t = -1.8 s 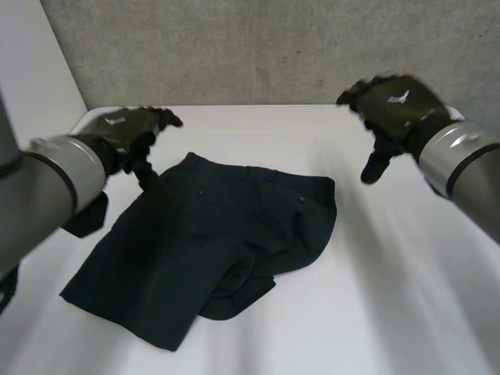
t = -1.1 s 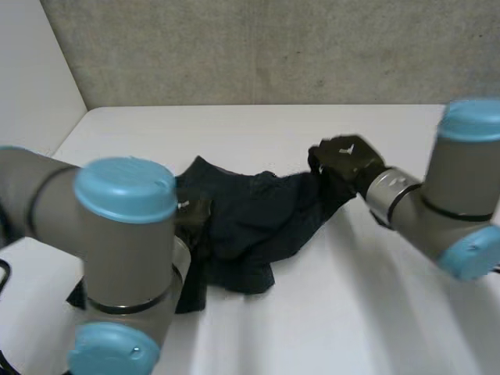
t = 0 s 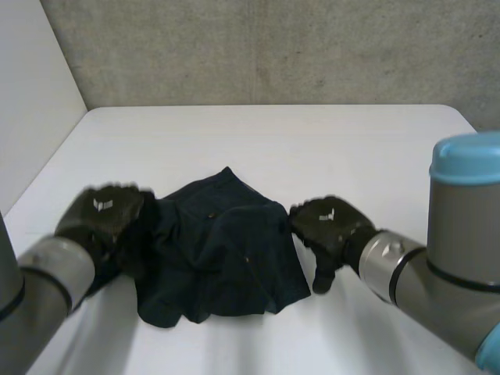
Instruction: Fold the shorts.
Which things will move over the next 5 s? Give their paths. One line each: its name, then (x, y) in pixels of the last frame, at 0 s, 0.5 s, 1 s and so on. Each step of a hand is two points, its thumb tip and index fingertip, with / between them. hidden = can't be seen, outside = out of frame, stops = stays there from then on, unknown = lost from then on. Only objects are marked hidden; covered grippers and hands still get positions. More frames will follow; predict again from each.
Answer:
dark shorts: (199, 250) (201, 249) (204, 248) (208, 244) (198, 234) (199, 181) (230, 133) (272, 172) (293, 189) (292, 196) (294, 192)
left robot hand: (141, 270)/(155, 209) (153, 283)/(165, 234) (162, 286)/(173, 247) (158, 241)/(168, 207) (155, 182)/(164, 159) (155, 168)/(167, 145) outside (120, 47)/(120, 6) (199, 134)/(195, 57) (215, 276)/(223, 199) (226, 289)/(237, 223)
right robot hand: (320, 290)/(291, 220) (293, 302)/(274, 248) (273, 302)/(262, 263) (279, 281)/(269, 245) (269, 323)/(266, 269) (309, 207)/(297, 168) (365, 65)/(346, 26) (353, 81)/(334, 30) (355, 142)/(338, 79) (387, 227)/(360, 174) (391, 241)/(370, 213)

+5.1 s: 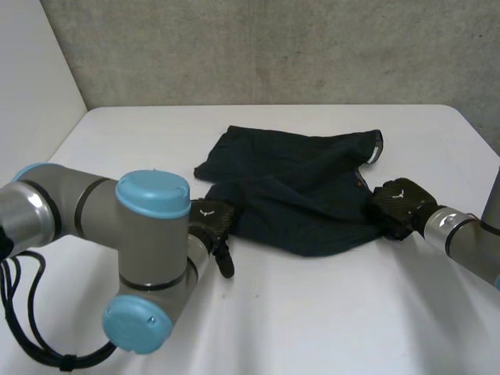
dark shorts: (295, 190) (295, 187) (293, 185) (270, 213) (257, 263) (260, 235) (262, 226) (284, 230) (311, 235) (303, 240) (287, 245)
left robot hand: (228, 274)/(237, 213) (227, 237)/(233, 187) (216, 209)/(223, 181) (176, 246)/(187, 219) (156, 318)/(167, 287) (190, 220)/(199, 196) (182, 183)/(195, 144) (176, 206)/(189, 148) (174, 236)/(185, 162) (188, 245)/(198, 179) (206, 249)/(216, 196)
right robot hand: (388, 234)/(370, 213) (375, 236)/(359, 213) (375, 239)/(360, 215) (373, 264)/(354, 233) (391, 299)/(365, 267) (360, 214)/(343, 192) (360, 188)/(344, 134) (380, 194)/(364, 146) (402, 202)/(387, 173) (379, 220)/(364, 183) (345, 241)/(330, 190)

